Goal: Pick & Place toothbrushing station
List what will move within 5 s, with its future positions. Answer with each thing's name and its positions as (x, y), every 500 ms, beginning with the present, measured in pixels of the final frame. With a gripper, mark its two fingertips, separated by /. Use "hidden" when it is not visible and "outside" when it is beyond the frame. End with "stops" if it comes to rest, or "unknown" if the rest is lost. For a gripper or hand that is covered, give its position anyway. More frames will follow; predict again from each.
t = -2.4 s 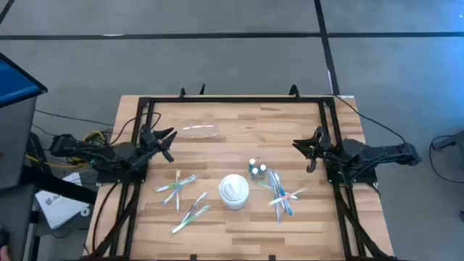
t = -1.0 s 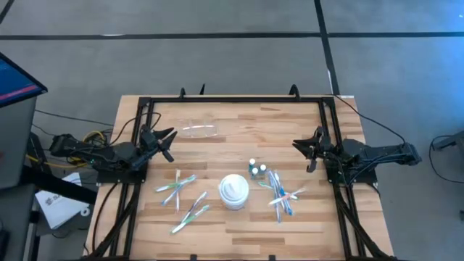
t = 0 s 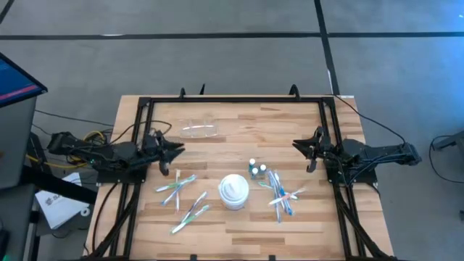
green and white toothbrush: (175, 185) (175, 185) (175, 185) (175, 185) (175, 185) (175, 185) (175, 185) (177, 184) (178, 179) (178, 160) (178, 142)
robot's left gripper: (185, 145)/(185, 148) (189, 170)/(189, 174) (184, 179)/(185, 182) (183, 177)/(185, 182) (183, 176)/(185, 182) (183, 176)/(185, 184) (184, 174)/(186, 182) (186, 176)/(187, 180) (188, 174)/(188, 174) (187, 152)/(187, 152) (181, 133)/(181, 133)

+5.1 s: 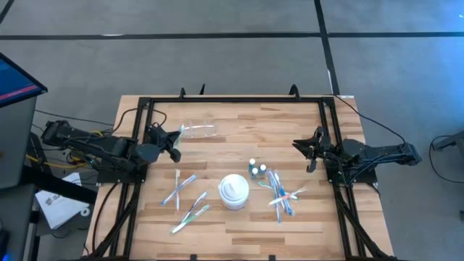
green and white toothbrush: (178, 138) (179, 127) (179, 117) (180, 113) (179, 116) (179, 117) (180, 117) (185, 116) stops
robot's left gripper: (180, 130)/(180, 130) (179, 112)/(179, 112) (180, 102)/(180, 102) (178, 105)/(178, 105) (176, 109)/(176, 109) (178, 110)/(178, 110) (177, 110)/(178, 110) (177, 111)/(181, 112) (180, 113)/(185, 116) (191, 127)/(194, 131) (192, 145)/(194, 150)

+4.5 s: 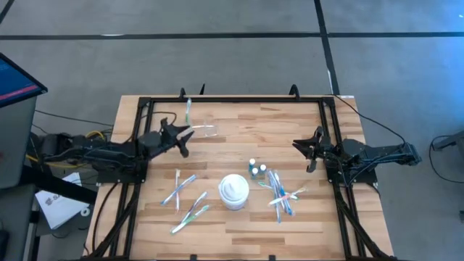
robot's left gripper: (191, 127)/(194, 131) (192, 145)/(194, 150) (187, 168)/(189, 173) (185, 176)/(187, 181) stops

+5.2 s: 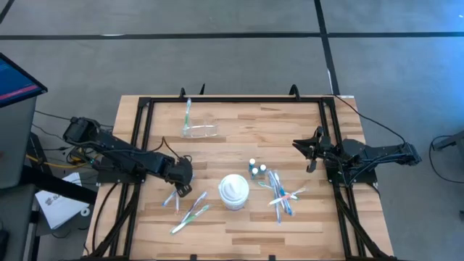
blue and white toothbrush: (178, 189) (180, 176) (182, 162) (183, 148) (184, 133) (186, 123) (183, 119) (181, 115) (181, 117) stops
robot's left gripper: (184, 178)/(186, 182) (187, 178)/(187, 178) (190, 163)/(190, 163) (186, 139)/(187, 139) (183, 128)/(183, 128) (186, 115)/(186, 115) (184, 107)/(184, 107) (179, 107)/(179, 107) (176, 108)/(177, 108) (178, 110)/(179, 110) (181, 112)/(181, 112)

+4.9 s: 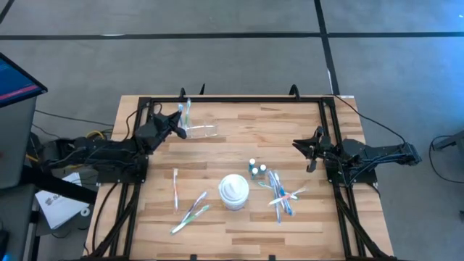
robot's left gripper: (180, 112)/(181, 112) (181, 113)/(182, 113) (179, 112)/(181, 113) (176, 110)/(182, 113) (177, 111)/(185, 116) (184, 130)/(190, 137) (186, 151)/(190, 159) (189, 174)/(190, 182) (184, 193)/(185, 197) stops

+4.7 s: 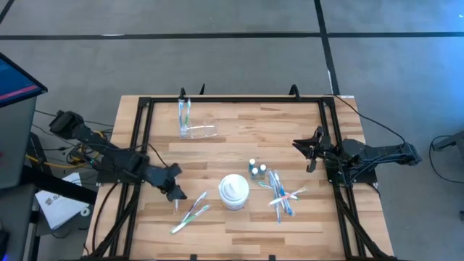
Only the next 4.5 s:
orange and white toothbrush: (175, 190) (175, 190) (175, 190) (175, 190) (175, 190) (176, 187) (178, 181) (179, 175) (179, 158) (179, 141)
robot's left gripper: (184, 194)/(186, 198) (180, 193)/(183, 196) (175, 183)/(179, 186) (172, 180)/(176, 183) (172, 177)/(176, 180) (171, 177)/(175, 180) (177, 174)/(177, 174) (184, 166)/(184, 166) (184, 149)/(184, 149) (179, 132)/(179, 132)

